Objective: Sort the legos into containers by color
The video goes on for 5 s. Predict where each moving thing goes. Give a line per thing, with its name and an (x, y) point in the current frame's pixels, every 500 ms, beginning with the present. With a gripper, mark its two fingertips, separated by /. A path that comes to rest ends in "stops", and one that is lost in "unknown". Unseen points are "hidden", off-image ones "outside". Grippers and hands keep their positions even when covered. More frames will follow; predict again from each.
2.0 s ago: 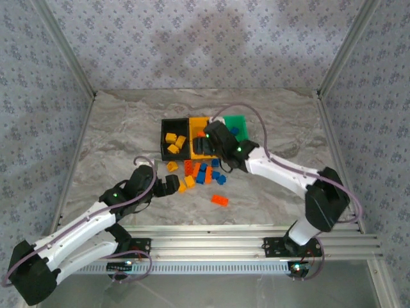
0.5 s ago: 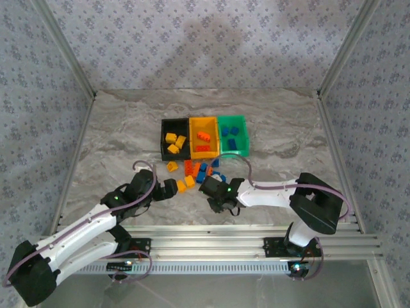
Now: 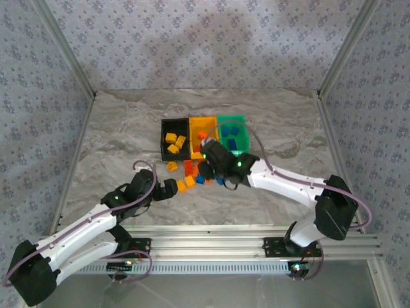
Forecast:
yellow lego brick: (172, 166) (172, 166) (172, 166) hidden hidden hidden hidden (180, 145) (181, 148) stops
robot's left gripper: (153, 189)/(173, 184) (152, 189)/(173, 184) (158, 180)/(178, 177) (162, 170)/(178, 167) (163, 168)/(174, 166) (164, 171)/(172, 170) (165, 156)/(173, 154) (170, 135)/(182, 132) (171, 142)/(188, 138) (167, 190)/(184, 188) (163, 191)/(179, 190)
robot's right gripper: (203, 168)/(209, 166) (198, 134)/(207, 133) (193, 135)/(212, 133) (205, 146)/(224, 145) (209, 148)/(228, 146) (211, 150)/(231, 148) (213, 151)/(233, 151) (219, 157)/(239, 157) (222, 161)/(242, 161) (223, 164)/(243, 165) (223, 164)/(243, 164)

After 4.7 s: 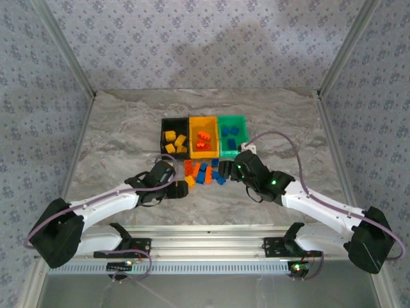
yellow lego brick: hidden hidden hidden (178, 180) (178, 166) (178, 152) (177, 143) (176, 143) (176, 143) (176, 143) hidden
robot's left gripper: (168, 190)/(185, 189) (156, 192)/(172, 189) (168, 181)/(182, 179) (171, 184)/(179, 183) (169, 167)/(175, 167) (171, 134)/(178, 133) (169, 133)/(188, 129) (153, 173)/(174, 168) (137, 185)/(158, 177) stops
robot's right gripper: (223, 164)/(243, 165) (224, 164)/(244, 165) (225, 165)/(245, 166) (228, 164)/(248, 165) (229, 164)/(249, 166) (230, 165)/(249, 167) (228, 166)/(248, 168) (194, 182)/(209, 177) (182, 184)/(195, 179) (184, 182)/(193, 179) (185, 182)/(191, 180)

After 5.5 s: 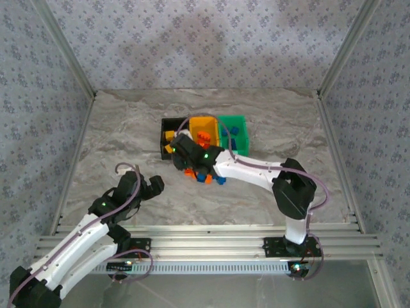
blue lego brick: (221, 180) (221, 180) (221, 180) hidden hidden hidden hidden hidden hidden (237, 137) (237, 137)
robot's left gripper: (138, 189)/(158, 181) (141, 189)/(161, 181) (146, 189)/(165, 180) (149, 189)/(168, 181) stops
robot's right gripper: (178, 158)/(184, 156) (173, 135)/(185, 132) (186, 146)/(203, 142) (217, 178)/(235, 178) (223, 179)/(234, 180) (228, 178)/(238, 179) (227, 153)/(234, 154) (227, 133)/(241, 135) (216, 157)/(235, 157) (214, 170)/(230, 171) (222, 170)/(235, 171)

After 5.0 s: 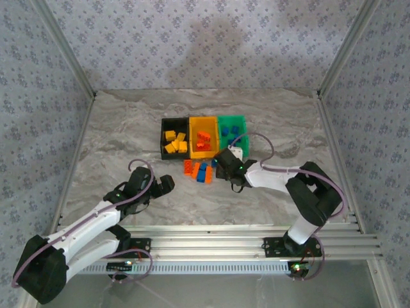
orange lego brick: (208, 175) (208, 175) (208, 175) (208, 175) (208, 175) (208, 175) (209, 175) (215, 185) (220, 199) (220, 201) (224, 205)
blue lego brick: (201, 176) (201, 176) (201, 176) (201, 176) (201, 176) (201, 176) (202, 177) (205, 186) (208, 200) stops
robot's left gripper: (151, 190)/(170, 181) (151, 192)/(170, 183) (151, 191)/(170, 182) (152, 190)/(170, 182) (155, 187)/(174, 179) (191, 173)/(203, 174) (200, 164)/(208, 166) (212, 178)/(220, 181) (211, 188)/(223, 194) (220, 195)/(229, 200) (224, 198)/(234, 206)
robot's right gripper: (222, 170)/(235, 172) (227, 175)/(245, 176) (232, 178)/(238, 179) (229, 142)/(236, 143) (225, 131)/(242, 133) (236, 159)/(254, 162) (243, 161)/(261, 165) (248, 162)/(266, 166) (249, 163)/(267, 167) (256, 161)/(274, 167) (258, 162)/(276, 169)

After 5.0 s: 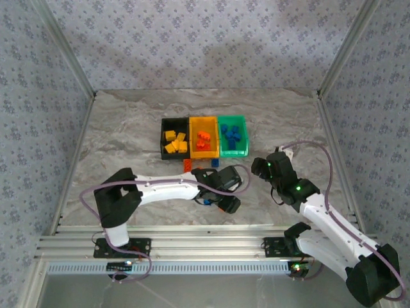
orange lego brick: (224, 205) hidden hidden hidden hidden hidden (210, 127) stops
blue lego brick: hidden hidden hidden (217, 189) (217, 189) (217, 189) hidden hidden hidden hidden (225, 145)
robot's left gripper: (224, 199)/(234, 206) (224, 200)/(232, 206) (225, 202)/(229, 206) (204, 153)/(209, 154) (200, 131)/(207, 131) (193, 134)/(210, 133) (174, 176)/(193, 175) (171, 178)/(190, 177) (168, 179)/(189, 177) (169, 183)/(190, 181) (188, 191)/(208, 196)
robot's right gripper: (258, 162)/(276, 169) (260, 162)/(278, 169) (262, 162)/(279, 169) (261, 163)/(279, 170) (257, 164)/(274, 171) (232, 175)/(249, 177) (211, 186)/(227, 185) (218, 187)/(224, 187) (232, 159)/(237, 160) (228, 131)/(236, 132) (224, 133)/(242, 135)

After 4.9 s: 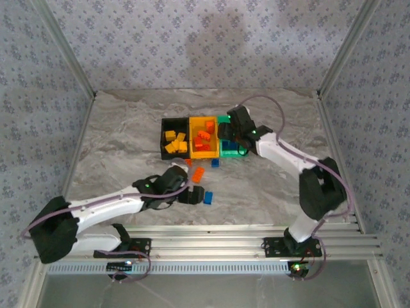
blue lego brick: (208, 198) hidden hidden hidden hidden hidden (233, 136) (233, 136) (233, 136) hidden hidden
blue lego brick: (215, 163) (215, 163) (215, 163) hidden (215, 163) hidden hidden hidden hidden hidden (229, 144)
robot's left gripper: (180, 190)/(201, 193) (202, 195)/(216, 202) (203, 196)/(210, 200) (215, 144)/(222, 145) (223, 133)/(231, 135) (210, 132)/(229, 133) (171, 169)/(191, 168) (159, 180)/(179, 177) (156, 182)/(176, 178) (155, 183)/(175, 179) (156, 185)/(176, 182)
robot's right gripper: (223, 130)/(240, 132) (235, 149)/(253, 152) (241, 154)/(259, 157) (243, 165)/(261, 168) (241, 168)/(259, 171) (231, 173)/(249, 174) (211, 166)/(228, 166) (212, 160)/(220, 161) (211, 159)/(217, 159) (228, 135)/(235, 136) (221, 129)/(238, 131)

